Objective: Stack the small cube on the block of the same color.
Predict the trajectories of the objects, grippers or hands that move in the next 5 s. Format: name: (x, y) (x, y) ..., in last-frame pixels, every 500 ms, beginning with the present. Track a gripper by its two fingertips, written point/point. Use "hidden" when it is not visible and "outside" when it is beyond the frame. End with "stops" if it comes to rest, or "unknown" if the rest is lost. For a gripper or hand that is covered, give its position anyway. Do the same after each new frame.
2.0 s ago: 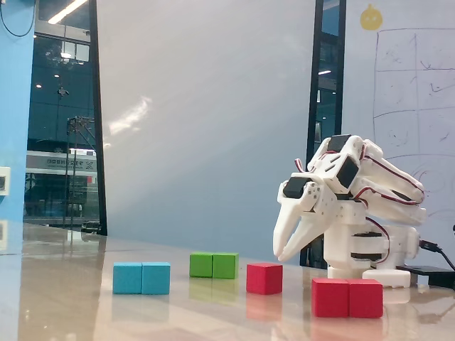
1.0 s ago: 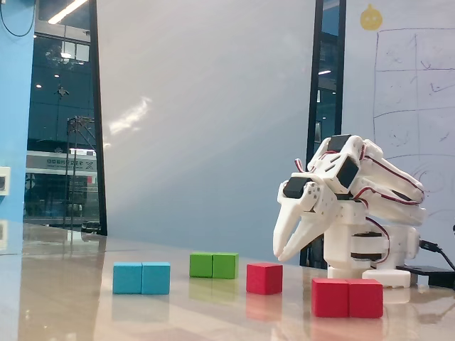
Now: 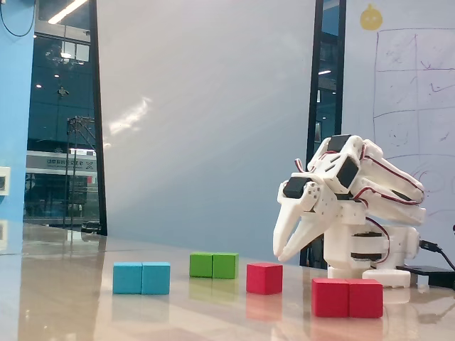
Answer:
gripper: (281, 258)/(281, 258) (280, 246)/(280, 246) (245, 187)/(245, 187) (254, 229)/(254, 229) (265, 236)/(265, 236) (272, 237)/(252, 240) (280, 242)/(251, 249) (279, 268)/(250, 278) (279, 279)/(251, 291) (278, 280)/(263, 286) (282, 275)/(266, 281)

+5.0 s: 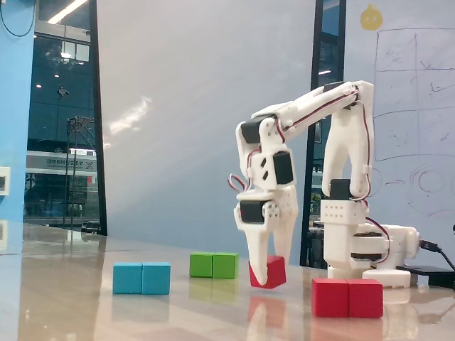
small red cube: (267, 272) (255, 223) (324, 197) (371, 205) (362, 232) (353, 252) (339, 251) (340, 261) stops
gripper: (282, 275)/(266, 281) (268, 234)/(254, 231) (348, 202)/(350, 194) (382, 221)/(391, 216) (364, 246)/(370, 244) (360, 260)/(365, 262) (348, 260)/(350, 261) (348, 267)/(351, 270) stops

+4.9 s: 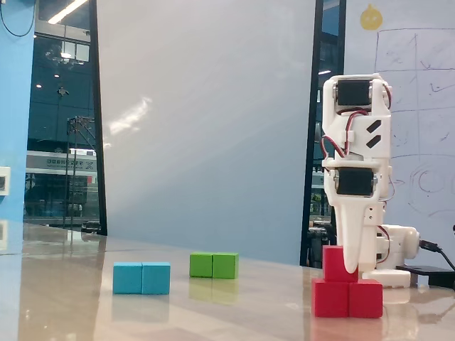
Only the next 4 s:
gripper: (348, 268)/(351, 272) (348, 267)/(352, 273) (347, 247)/(350, 250) (292, 211)/(277, 203) (243, 228)/(218, 212) (268, 253)/(245, 236) (264, 254)/(255, 242) (277, 260)/(277, 260) (278, 261)/(278, 261)

